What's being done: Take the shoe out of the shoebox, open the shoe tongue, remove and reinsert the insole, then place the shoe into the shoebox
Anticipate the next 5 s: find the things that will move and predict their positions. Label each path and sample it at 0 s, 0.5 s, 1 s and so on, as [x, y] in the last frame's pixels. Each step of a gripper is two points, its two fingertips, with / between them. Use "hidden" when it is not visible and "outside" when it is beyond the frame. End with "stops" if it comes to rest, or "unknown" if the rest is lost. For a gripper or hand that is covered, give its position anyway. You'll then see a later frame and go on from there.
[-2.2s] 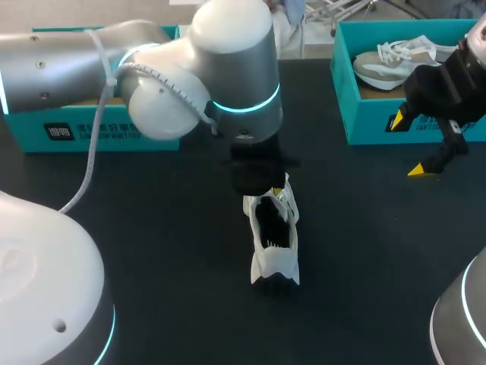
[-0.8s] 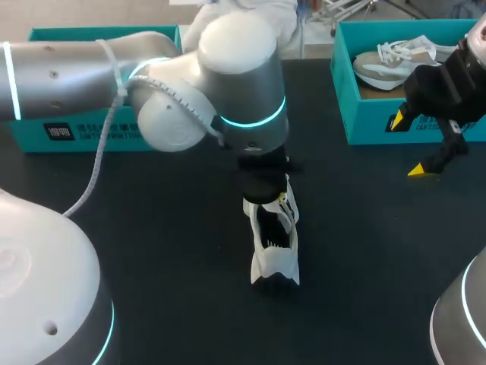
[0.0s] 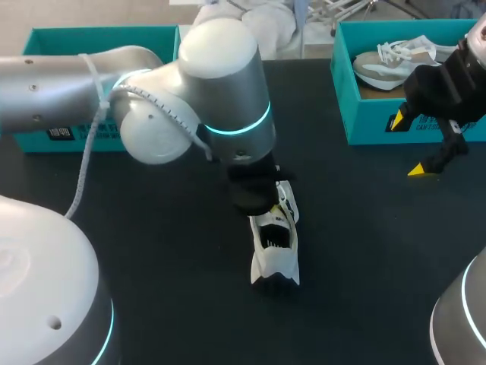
white sneaker with black N logo: [272, 227] [272, 227] [272, 227] [272, 227] [272, 227] [272, 227] [272, 227] [271, 225] [270, 224] [267, 213] [263, 173]
robot's left gripper: [269, 212]/[260, 213] [271, 219]/[261, 222] [279, 201]/[239, 218] [272, 213]/[240, 244] [260, 218]/[246, 259] [268, 239]/[275, 283] [278, 247]/[282, 289] [275, 262]/[278, 299] [277, 281]/[278, 291] [272, 274]/[273, 282] [261, 226]/[261, 234]

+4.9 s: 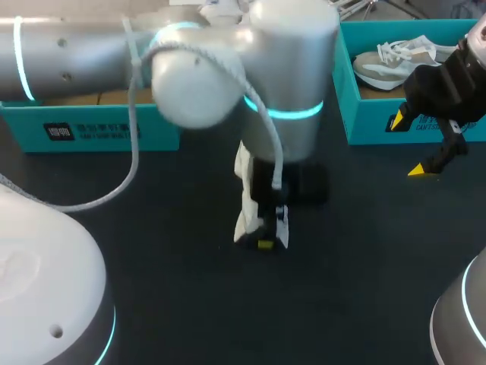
white sneaker with black N logo: [264, 180] [260, 153] [244, 126] [195, 97] [141, 74] [98, 59] [81, 52] [56, 39] [36, 30] [32, 28] [30, 24]
robot's left gripper: [264, 242]/[264, 250] [256, 195]/[255, 203] [246, 188]/[244, 195] [176, 135]/[173, 141] [97, 109]/[91, 113] [61, 90]/[55, 94] [53, 87]/[47, 91] [26, 69]/[22, 73] [15, 64]/[11, 68] [8, 61]/[4, 66] outside

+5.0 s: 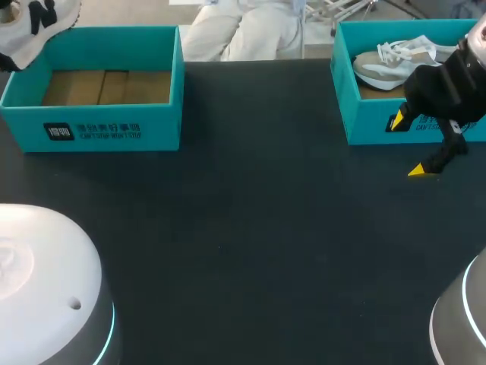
white sneaker with black N logo: [30, 24] [36, 21] [52, 33] [61, 41] [71, 49] [81, 63] [91, 77] [97, 88] [96, 95] [96, 101] [95, 103]
robot's left gripper: outside outside outside outside [3, 56]/outside [22, 69]/[14, 68] [37, 85]/[29, 84] [43, 101]/[35, 100] [41, 113]/[33, 113] [39, 122]/[32, 121] [49, 126]/[29, 124]

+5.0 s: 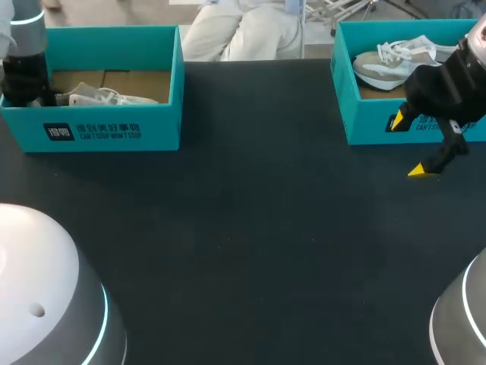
robot's left gripper: [49, 126]/[29, 124] [60, 119]/[26, 115] [51, 103]/[22, 102] [31, 83]/outside [18, 81]/outside stops
robot's right gripper: [412, 177]/[397, 137] [412, 177]/[397, 137] [412, 177]/[397, 137] [412, 177]/[397, 137] [426, 135]/[427, 101] [417, 110]/[432, 86] [426, 75]/[451, 62] [434, 36]/[469, 37] [438, 37]/[477, 37] [454, 47]/outside [461, 48]/[480, 47]

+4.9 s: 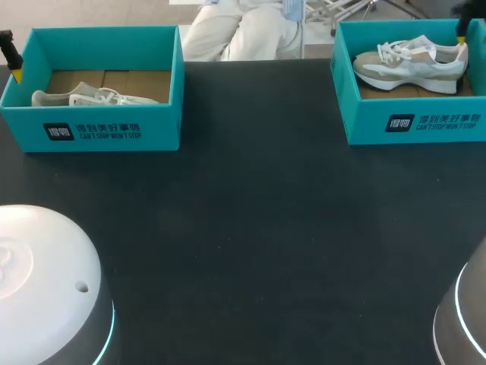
beige and white sneaker: [412, 65] [412, 65] [412, 65] [411, 66] [416, 37] [420, 8] [424, 0] [421, 0] [389, 15] [348, 37] [330, 53]
robot's right gripper: [462, 47]/[484, 47] [459, 53]/[479, 53] [454, 71]/[471, 70] [461, 76]/[467, 75] [475, 58]/[481, 57] [480, 12]/outside outside outside [458, 18]/[466, 16] [425, 39]/[433, 37] [393, 61]/[401, 59]

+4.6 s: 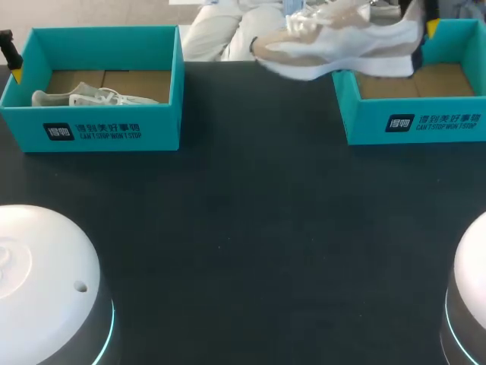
beige and white sneaker: [340, 41] [328, 56] [315, 71] [289, 118] [275, 141] [271, 147] [268, 170] [263, 196] [250, 215] [246, 219] [245, 219]
robot's right gripper: [416, 46]/[424, 45] [393, 61]/[401, 59] [393, 66]/[401, 64] [366, 115]/[374, 114] [354, 141]/[362, 140] [351, 145]/[358, 145] [339, 175]/[346, 175] [334, 199]/[340, 199] [320, 216]/[326, 216] [311, 224]/[320, 223] [290, 205]/[329, 203]

